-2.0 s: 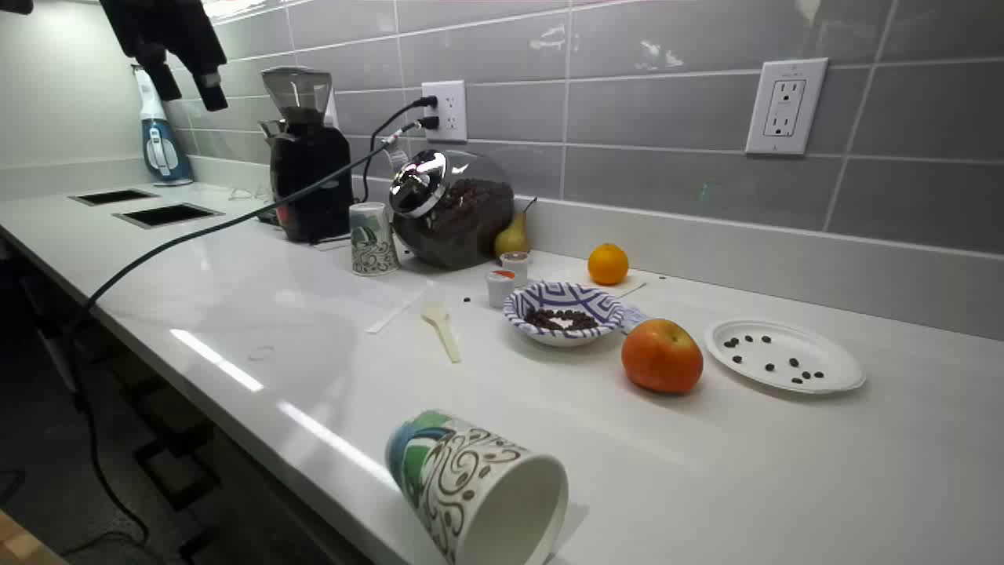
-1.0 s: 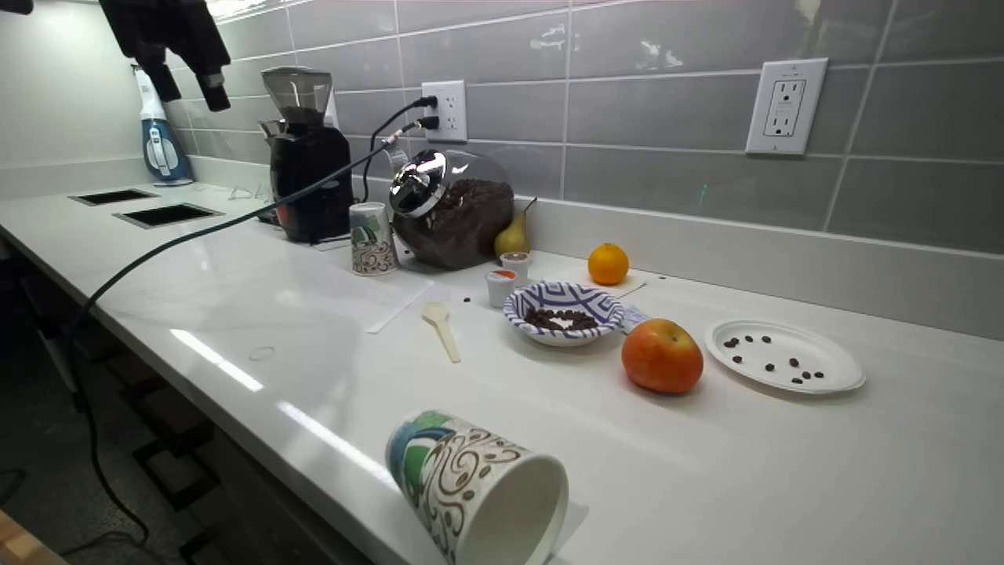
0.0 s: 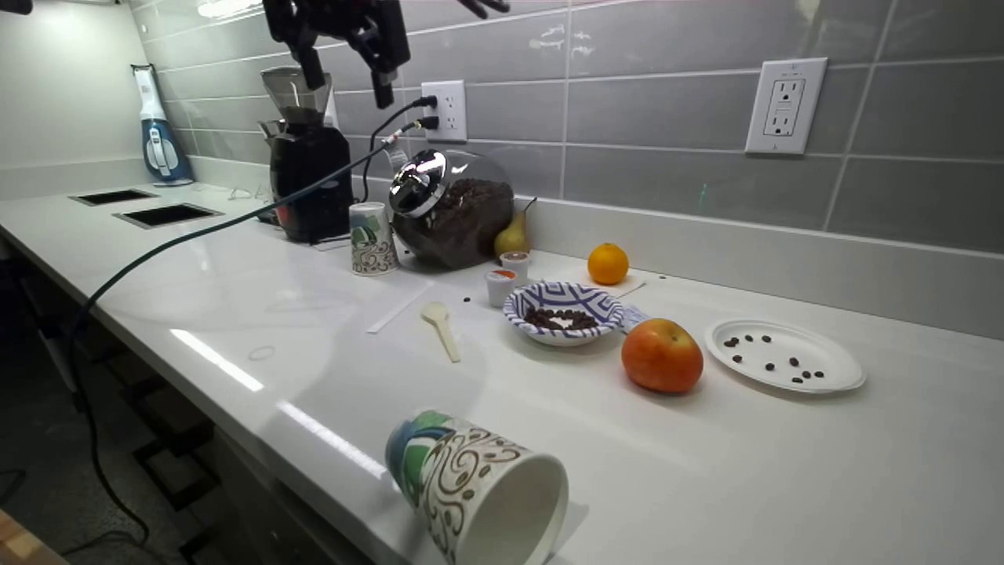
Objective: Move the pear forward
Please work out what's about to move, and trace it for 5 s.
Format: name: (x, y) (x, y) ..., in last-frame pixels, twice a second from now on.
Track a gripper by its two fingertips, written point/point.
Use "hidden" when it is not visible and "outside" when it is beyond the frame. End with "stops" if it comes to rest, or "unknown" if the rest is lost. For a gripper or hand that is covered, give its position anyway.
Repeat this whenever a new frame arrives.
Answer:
gripper: (386, 105)/(323, 89) (422, 97)/(357, 83) (475, 78)/(414, 68) (519, 90)/(463, 74) (537, 110)/(485, 84) (545, 149)/(499, 121) (541, 150)/(496, 121) (534, 184)/(494, 152) (546, 190)/(515, 163) (537, 190)/(521, 174) (534, 204)/(519, 188)

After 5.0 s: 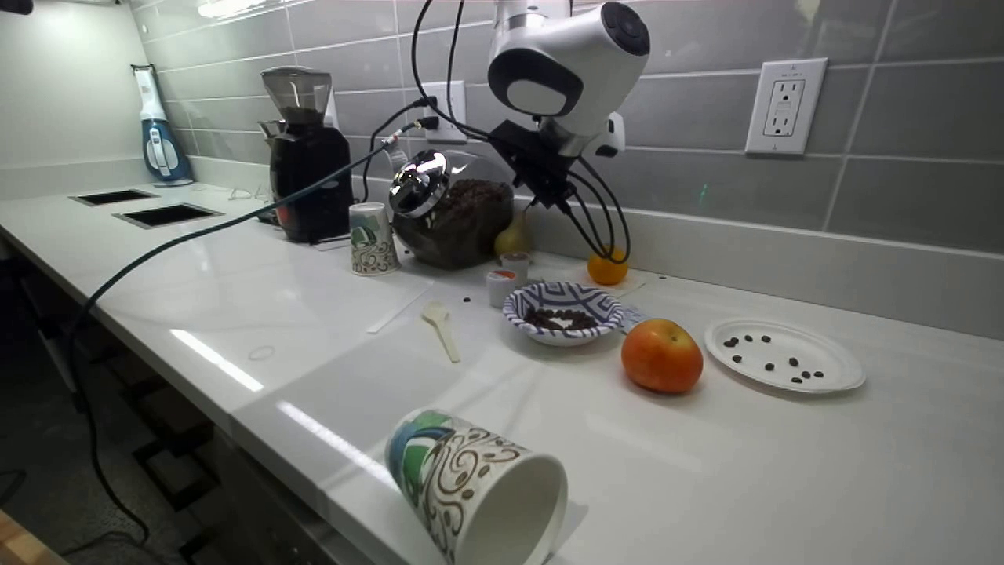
yellow-green pear: (513, 237) (513, 237) (513, 237) (513, 237) (513, 237) (513, 236) (515, 230) (516, 224) (502, 226) (484, 230) (466, 234)
gripper: (534, 204)/(519, 188) (530, 202)/(524, 196) (533, 207)/(525, 197) (533, 209)/(527, 202) (533, 209)/(527, 202) (531, 209)/(530, 207) (523, 200)/(522, 199) (517, 181)/(516, 180) (525, 162)/(523, 161) (499, 154)/(497, 153) (469, 172)/(467, 170)

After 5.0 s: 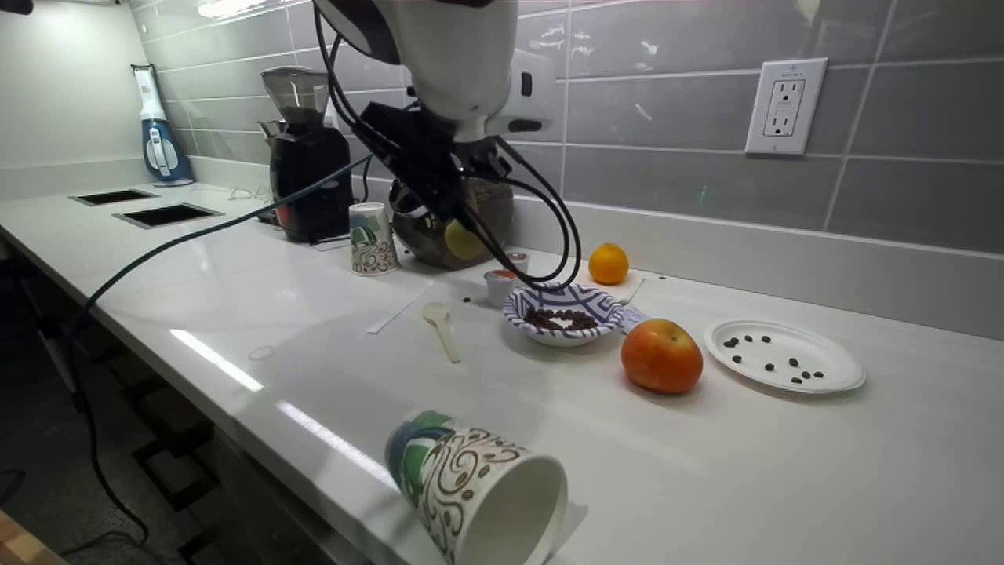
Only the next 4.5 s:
yellow-green pear: (466, 234) (445, 238) (424, 242) (402, 250) (373, 270) (359, 271) (352, 269) (361, 265) stops
gripper: (469, 172)/(467, 170) (458, 182)/(456, 180) (449, 183)/(447, 181) (398, 189)/(396, 187) (367, 215)/(365, 213) (344, 218)/(342, 217) (341, 227)/(311, 217) (345, 237)/(289, 216) (366, 217)/(310, 202) (362, 247)/(309, 221)

